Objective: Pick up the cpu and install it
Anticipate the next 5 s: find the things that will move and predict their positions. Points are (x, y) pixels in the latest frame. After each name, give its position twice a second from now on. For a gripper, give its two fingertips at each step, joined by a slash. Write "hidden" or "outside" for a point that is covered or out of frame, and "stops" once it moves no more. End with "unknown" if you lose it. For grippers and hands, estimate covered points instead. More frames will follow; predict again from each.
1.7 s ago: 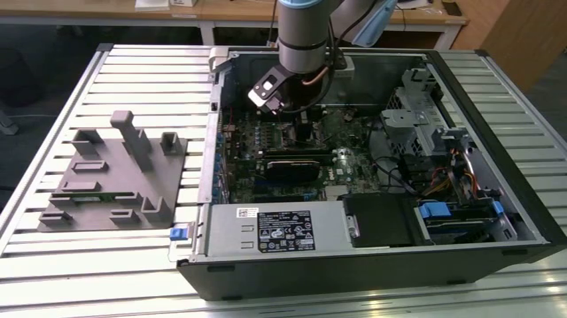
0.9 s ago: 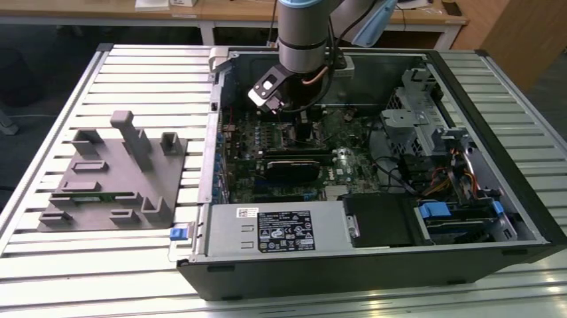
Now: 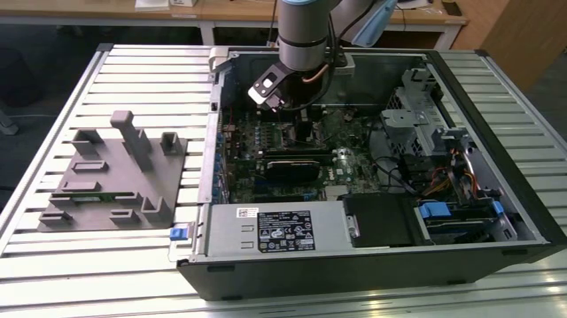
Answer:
gripper: (301, 147)/(298, 129) (301, 145)/(298, 128) (300, 141)/(299, 130) (300, 137)/(300, 133) (300, 134)/(300, 134) (300, 133)/(300, 132) (300, 131)/(300, 131) (300, 130)/(300, 129) (300, 128)/(300, 127) stops

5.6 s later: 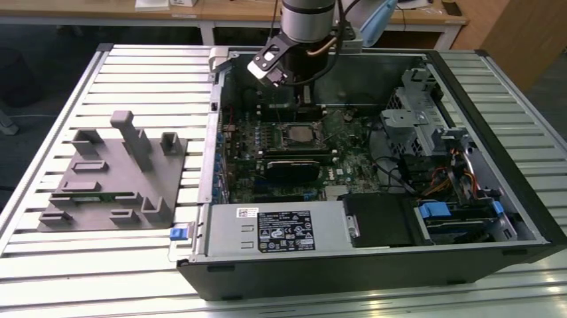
gripper: (301, 124)/(301, 123) (301, 124)/(301, 124) (302, 123)/(302, 123) (303, 120)/(303, 120) (303, 123)/(303, 122) (305, 124)/(304, 123) (306, 123)/(306, 122) (306, 119)/(306, 118) (310, 118)/(310, 117) (313, 118)/(313, 117) (317, 118)/(316, 117)

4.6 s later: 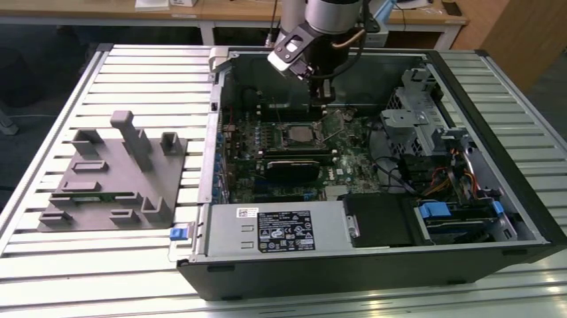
gripper: (314, 118)/(313, 117) (319, 118)/(319, 117) (321, 118)/(321, 118) (323, 119)/(323, 118) (327, 119)/(327, 119) (330, 120)/(330, 119) (333, 120)/(332, 119) (336, 120)/(336, 119) (340, 120)/(340, 119) (343, 120)/(343, 119) (346, 120)/(346, 119)

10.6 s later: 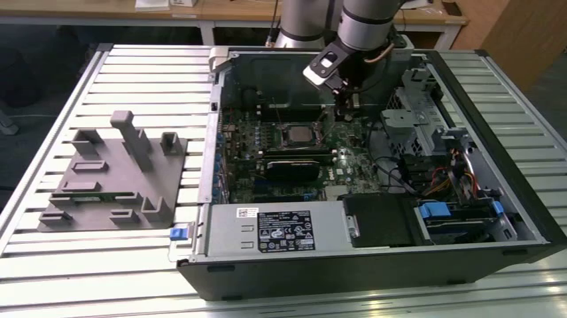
metal CPU socket retention plate: (324, 123) (323, 123) (321, 123) (319, 122) (317, 122) (315, 122) (313, 123) (311, 123) stops
gripper: (337, 124)/(337, 124) (336, 124)/(336, 124) (333, 124)/(333, 124) (331, 125)/(331, 124) (328, 125)/(328, 124) (326, 125)/(326, 124) (323, 126)/(323, 125) (319, 127)/(319, 126) (316, 128)/(316, 127) stops

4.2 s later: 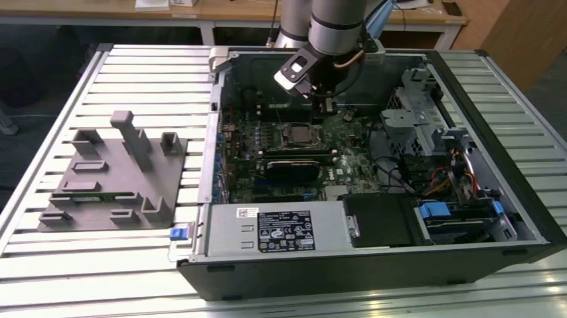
metal CPU socket retention plate: (308, 125) (308, 125) (307, 126) (306, 127) (305, 129) (304, 130) (303, 131) stops
gripper: (316, 128)/(315, 127) (315, 128)/(315, 128) (314, 129)/(313, 128) (312, 130)/(312, 129) (309, 131)/(309, 130) (308, 131)/(307, 131) (305, 132)/(305, 132) (303, 133)/(303, 132) (299, 134)/(299, 134) (295, 135)/(295, 135) (293, 136)/(293, 136)

